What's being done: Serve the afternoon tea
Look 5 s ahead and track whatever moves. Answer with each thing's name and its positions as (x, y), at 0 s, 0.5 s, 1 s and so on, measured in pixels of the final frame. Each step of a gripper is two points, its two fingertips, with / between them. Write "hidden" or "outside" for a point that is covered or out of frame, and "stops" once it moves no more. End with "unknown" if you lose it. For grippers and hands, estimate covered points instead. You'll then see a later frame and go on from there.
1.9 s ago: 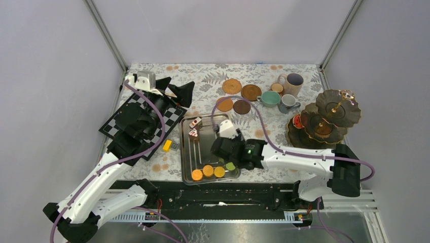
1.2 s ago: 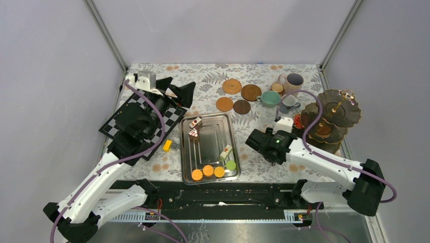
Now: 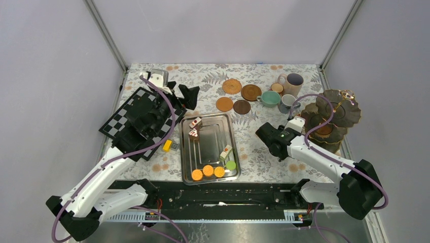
black serving tongs: (282, 144) (283, 143) (283, 145) (279, 143) (269, 140) (241, 152) (234, 156) (231, 158) (229, 157) (228, 155) (258, 145)
robot's right gripper: (284, 144)/(295, 149) (283, 143)/(297, 150) (283, 143)/(298, 150) (280, 144)/(296, 149) (264, 143)/(279, 144) (235, 157)/(250, 157) (227, 161)/(242, 163) (225, 163)/(239, 165) (223, 163)/(235, 165) (223, 161)/(234, 162) (241, 145)/(253, 147)

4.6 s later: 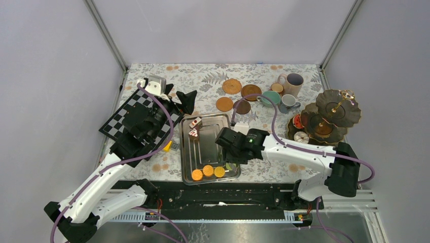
black serving tongs: (228, 155) (269, 141) hidden hidden hidden hidden hidden (251, 130) (224, 136) (200, 140) (197, 144)
robot's left gripper: (174, 84)/(196, 90) (174, 85)/(196, 90) (176, 85)/(198, 91) (177, 85)/(199, 91) (178, 85)/(199, 92) (178, 85)/(199, 92) (180, 81)/(202, 86) (158, 96)/(181, 98) (155, 117)/(176, 118) (156, 120)/(176, 122) (154, 120)/(174, 123)
robot's right gripper: (224, 160)/(235, 161) (256, 139)/(268, 141) (297, 124)/(309, 128) (299, 123)/(311, 127) (300, 124)/(312, 128) (300, 124)/(315, 128) (295, 125)/(309, 127) (248, 134)/(258, 131) (208, 151)/(221, 149) (194, 144)/(209, 142) (192, 149)/(206, 145)

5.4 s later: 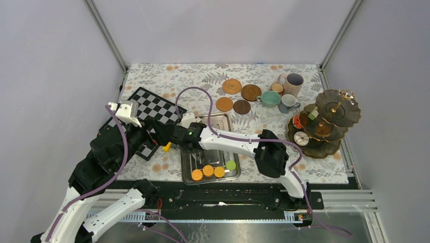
black serving tongs: (194, 147) (203, 148) (238, 146) hidden hidden hidden hidden hidden hidden (221, 134) (206, 135)
robot's left gripper: (153, 121)/(174, 124) (152, 121)/(173, 124) (156, 119)/(176, 122) (164, 117)/(183, 120) stops
robot's right gripper: (190, 149)/(202, 146) (199, 151)/(210, 147) (247, 145)/(260, 145) (284, 134)/(297, 138) (291, 130)/(304, 135) (296, 133)/(308, 138) (298, 137)/(311, 143) (297, 137)/(312, 143) (297, 134)/(313, 139) (243, 133)/(257, 132) (202, 140)/(215, 142)

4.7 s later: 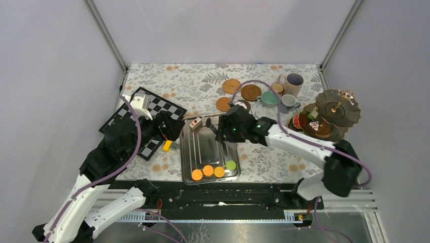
black serving tongs: (221, 134) (197, 134) (191, 130) (191, 130) (191, 130) hidden hidden hidden hidden hidden (301, 143)
robot's left gripper: (165, 118)/(184, 121) (161, 119)/(181, 123) (155, 121)/(175, 125) (154, 121)/(174, 126) (154, 122)/(174, 126) (155, 122)/(175, 126) (159, 121)/(179, 125) stops
robot's right gripper: (217, 138)/(230, 138) (189, 136)/(203, 139) (185, 136)/(199, 138) (187, 136)/(200, 136) (193, 137)/(203, 137) (223, 135)/(234, 135) (275, 129)/(287, 132) (289, 126)/(299, 130) (299, 135)/(310, 140) (306, 141)/(317, 146) (303, 144)/(314, 149)

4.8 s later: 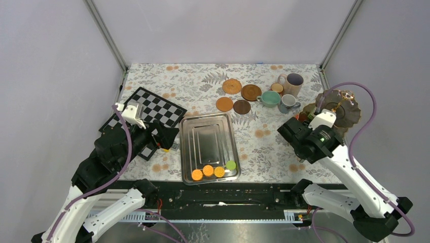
black serving tongs: (302, 142) (300, 144) (300, 141) (300, 140) (301, 141) (302, 141) (285, 140) (252, 157) (244, 167) (243, 170) (242, 171)
robot's right gripper: (304, 141)/(315, 147) (298, 142)/(308, 147) (291, 135)/(301, 140) (300, 139)/(310, 146) (301, 140)/(311, 146) (301, 139)/(314, 146) (285, 140)/(299, 142) (244, 164)/(255, 159) (239, 173)/(250, 169) (242, 179)/(254, 176) (236, 177)/(249, 173)

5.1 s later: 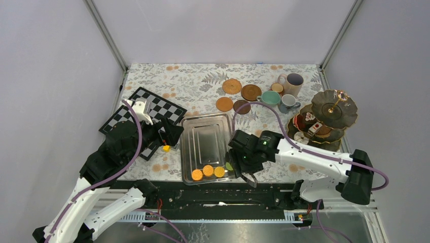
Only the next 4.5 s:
black serving tongs: (242, 171) (238, 168) (234, 165) (238, 169) (244, 177) (232, 168) (228, 165) (232, 171) (228, 175) (228, 176)
robot's right gripper: (237, 176)/(249, 173) (238, 181)/(250, 178) (223, 169)/(234, 163) (235, 177)/(246, 170) (242, 186)/(252, 180) (226, 171)/(236, 164) (232, 171)/(242, 162) (233, 176)/(243, 166) (230, 179)/(240, 168) (232, 179)/(241, 169)

